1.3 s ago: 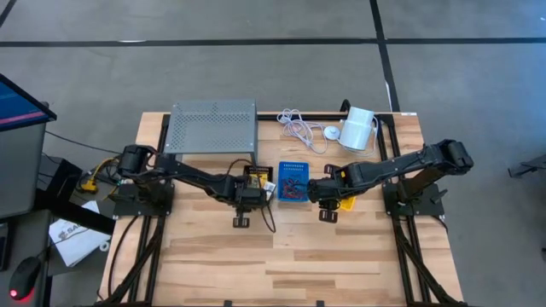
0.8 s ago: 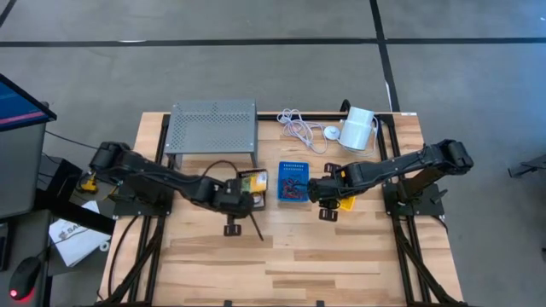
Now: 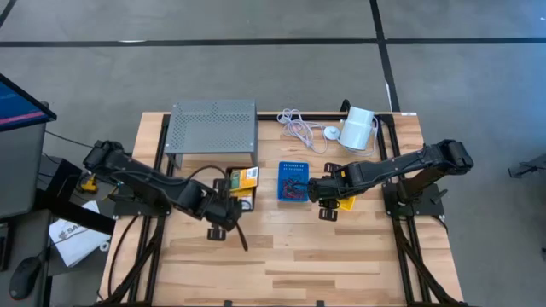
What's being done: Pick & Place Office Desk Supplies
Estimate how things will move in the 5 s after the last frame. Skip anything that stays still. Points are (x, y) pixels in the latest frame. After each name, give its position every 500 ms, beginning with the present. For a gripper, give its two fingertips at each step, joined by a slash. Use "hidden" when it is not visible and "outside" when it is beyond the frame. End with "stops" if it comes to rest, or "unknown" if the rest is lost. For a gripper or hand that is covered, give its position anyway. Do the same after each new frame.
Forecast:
black basket with yellow boxes: (241, 188) (224, 172) (206, 155) (191, 140) (185, 135) (178, 130) stops
robot's left gripper: (233, 210)/(233, 210) (223, 200)/(223, 200) (212, 180)/(212, 180) (190, 163)/(190, 163) (181, 154)/(181, 154) (176, 151)/(176, 151) (174, 150)/(174, 150) (171, 150)/(172, 154) (170, 147)/(173, 159) stops

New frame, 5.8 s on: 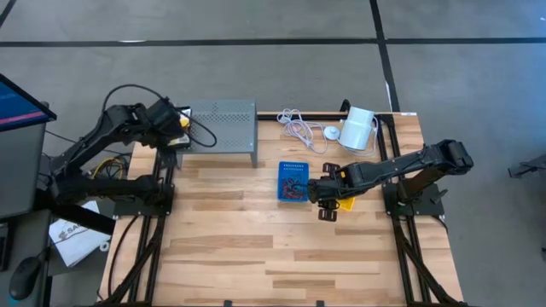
blue basket with rubber bands: (293, 182) (293, 182) (293, 182) (293, 182) (292, 182) (291, 182) (291, 182) (286, 185) (282, 188) (272, 183) (254, 165)
robot's left gripper: (171, 138)/(176, 150) (208, 151)/(209, 164) (258, 176)/(257, 188) (281, 186)/(280, 198) (282, 193)/(281, 204) (281, 197)/(280, 208) (281, 194)/(280, 204) (279, 203)/(278, 207) (270, 209)/(270, 209) (268, 205)/(268, 205) (257, 202)/(257, 202)
robot's right gripper: (319, 198)/(320, 191) (318, 193)/(320, 186) (322, 172)/(325, 165) (326, 172)/(329, 165) (322, 175)/(325, 168) (320, 177)/(323, 170) stops

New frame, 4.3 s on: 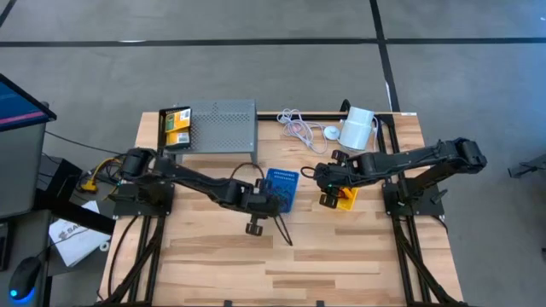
blue basket with rubber bands: (279, 189) (261, 172) (244, 155) (227, 140) (217, 131) (206, 123) stops
robot's left gripper: (270, 209)/(270, 209) (261, 204)/(261, 204) (248, 192)/(248, 192) (220, 159)/(220, 159) (206, 144)/(206, 144) (205, 142)/(205, 142) (205, 141)/(205, 144) (204, 140)/(205, 146) (213, 139)/(216, 150) (247, 171)/(246, 183) (247, 168)/(246, 180)
robot's right gripper: (321, 183)/(323, 176) (320, 182)/(322, 175) (320, 179)/(323, 172) (320, 179)/(323, 173) (321, 183)/(322, 176) (321, 186)/(323, 179) (321, 186)/(323, 179) (322, 185)/(324, 179) (328, 193)/(330, 186) (332, 209)/(333, 202) (333, 205)/(334, 199)

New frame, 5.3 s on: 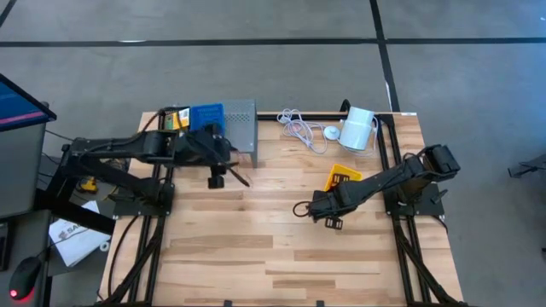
yellow basket with rubber bands: (340, 188) (341, 187) (341, 187) (341, 187) (341, 187) (341, 186) (342, 184) (343, 184) (339, 185) (327, 191) (308, 199)
robot's left gripper: (238, 151)/(239, 162) (223, 118)/(225, 123) (214, 105)/(216, 107) (208, 101)/(208, 101) (199, 112)/(201, 115) (207, 111)/(213, 123) (240, 150)/(241, 164) (245, 155)/(246, 169) (246, 154)/(247, 168) (247, 158)/(248, 172) (253, 166)/(253, 179)
robot's right gripper: (332, 203)/(334, 197) (330, 202)/(332, 195) (330, 202)/(331, 196) (330, 202)/(331, 195) (330, 202)/(331, 196) (331, 203)/(332, 197) (334, 200)/(335, 193) (330, 203)/(331, 197) (334, 200)/(334, 198) (325, 208)/(325, 208) (306, 220)/(306, 220)

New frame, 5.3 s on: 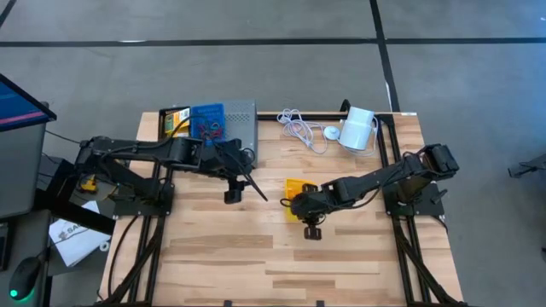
yellow basket with rubber bands: (300, 200) (292, 201) (288, 201) (288, 201) (289, 201) (289, 201) (288, 202) (286, 202) (284, 196) (278, 182) (264, 153)
robot's left gripper: (255, 169)/(255, 183) (255, 171)/(255, 184) (255, 171)/(255, 184) (262, 191)/(261, 205) (288, 211)/(287, 224) (290, 217)/(289, 229) (283, 219)/(282, 230) (283, 223)/(282, 226) (280, 222)/(280, 222) (273, 207)/(273, 207) (263, 175)/(263, 175)
robot's right gripper: (299, 219)/(299, 219) (291, 221)/(291, 221) (290, 223)/(290, 218) (291, 222)/(290, 210) (315, 193)/(315, 183) (325, 195)/(325, 185) (324, 198)/(324, 188) (325, 198)/(325, 188) (326, 198)/(326, 189) (325, 196)/(325, 187) (324, 193)/(325, 184)

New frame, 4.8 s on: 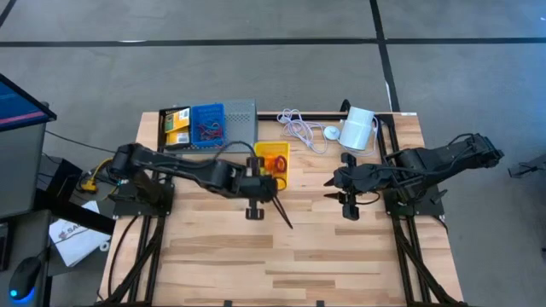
yellow basket with rubber bands: (270, 165) (254, 135) (247, 122) (240, 123) stops
robot's left gripper: (270, 189)/(270, 189) (252, 157)/(252, 157) (246, 143)/(246, 143) (238, 144)/(238, 144) (237, 144)/(238, 145) (237, 138)/(238, 149) (238, 128)/(240, 144) (227, 133)/(231, 148) (201, 169)/(197, 183) (206, 209)/(199, 221) (212, 217)/(207, 226)
robot's right gripper: (325, 195)/(325, 186) (323, 190)/(324, 181) (320, 190)/(321, 180) (320, 190)/(321, 181) (320, 190)/(321, 181) (320, 190)/(321, 181) (320, 190)/(321, 181) (334, 180)/(334, 171) (364, 172)/(363, 164) (355, 186)/(352, 179) (348, 191)/(346, 184)

